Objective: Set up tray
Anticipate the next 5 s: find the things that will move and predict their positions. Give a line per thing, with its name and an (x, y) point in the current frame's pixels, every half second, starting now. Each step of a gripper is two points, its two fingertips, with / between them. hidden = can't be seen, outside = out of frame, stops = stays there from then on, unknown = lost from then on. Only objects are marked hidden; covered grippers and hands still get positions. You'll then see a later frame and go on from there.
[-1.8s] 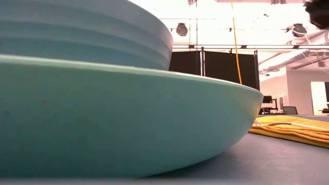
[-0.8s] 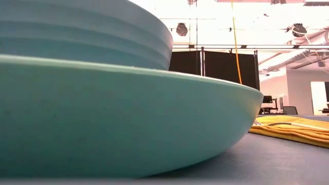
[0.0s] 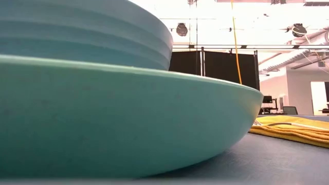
metal spoon: hidden hidden (310, 58) (300, 91) (298, 100) (297, 106) (292, 117) (291, 122) stops
robot's right gripper: outside outside (302, 57)/(302, 58) (303, 93)/(303, 93) (300, 102)/(300, 102) (298, 108)/(299, 109) (297, 108)/(299, 110) (285, 100)/(292, 108) (234, 97)/(238, 101) (198, 77)/(201, 79) (222, 83)/(223, 82)

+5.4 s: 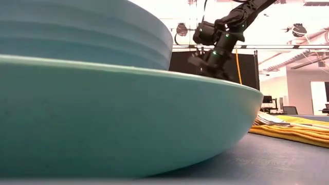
knife with wooden handle: hidden hidden hidden hidden hidden hidden hidden (248, 59) (301, 79) (304, 103) (305, 110)
robot's right gripper: (200, 89)/(200, 89) (168, 59)/(168, 59) (194, 84)/(199, 86) (199, 113)/(211, 114) (202, 119)/(211, 119) (202, 118)/(204, 119) (183, 86)/(184, 87) (276, 45)/(279, 47) outside outside outside

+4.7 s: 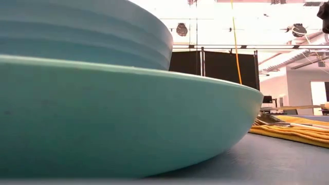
knife with wooden handle: (304, 107) (305, 113) (307, 121) stops
green plate: (121, 117) (121, 117) (121, 117) (130, 113) stops
blue ribbed bowl: (82, 51) (82, 51) (82, 51) (89, 51) stops
grey-blue tray: (206, 153) (206, 153) (206, 153) (213, 151) stops
robot's left gripper: (89, 81)/(89, 77) (88, 81)/(88, 78) (88, 81)/(88, 78) (88, 81)/(88, 78) (91, 65)/(90, 61) (86, 44)/(82, 38) (85, 38)/(81, 33) (89, 44)/(85, 40) (88, 52)/(84, 49) (83, 50)/(80, 47) (84, 56)/(82, 53)
robot's right gripper: outside outside outside outside (276, 18)/(282, 32) (266, 10)/(267, 17) (269, 23)/(268, 31) (262, 12)/(255, 22) (248, 24)/(244, 32) (251, 26)/(248, 33) (249, 42)/(247, 47)

